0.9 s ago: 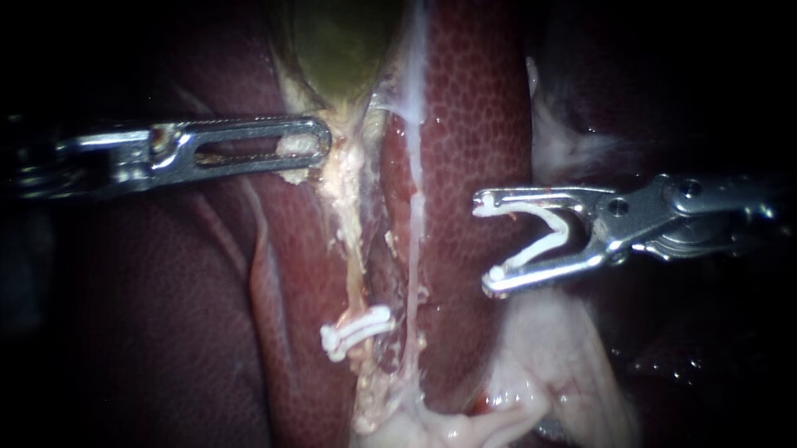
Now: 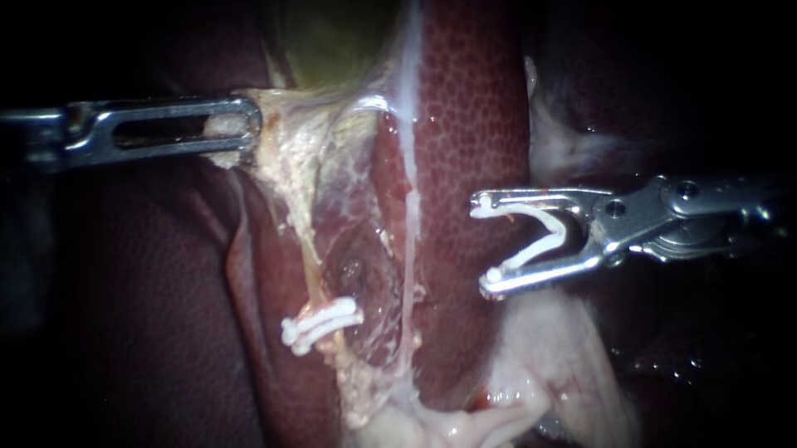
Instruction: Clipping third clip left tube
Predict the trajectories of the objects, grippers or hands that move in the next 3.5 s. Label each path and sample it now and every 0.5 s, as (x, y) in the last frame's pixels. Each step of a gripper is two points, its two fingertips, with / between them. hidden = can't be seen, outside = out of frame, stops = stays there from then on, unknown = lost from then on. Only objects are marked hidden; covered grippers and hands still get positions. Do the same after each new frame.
white surgical clip: (521, 235) (478, 241) (372, 253) (335, 279) (302, 291) (286, 285) stops
right gripper: (472, 199)/(482, 290) (430, 205)/(438, 295) (331, 218)/(333, 297) (293, 246)/(297, 323) (260, 261)/(267, 335) (245, 258)/(254, 330) (245, 269)/(251, 313) (243, 278)/(245, 297)

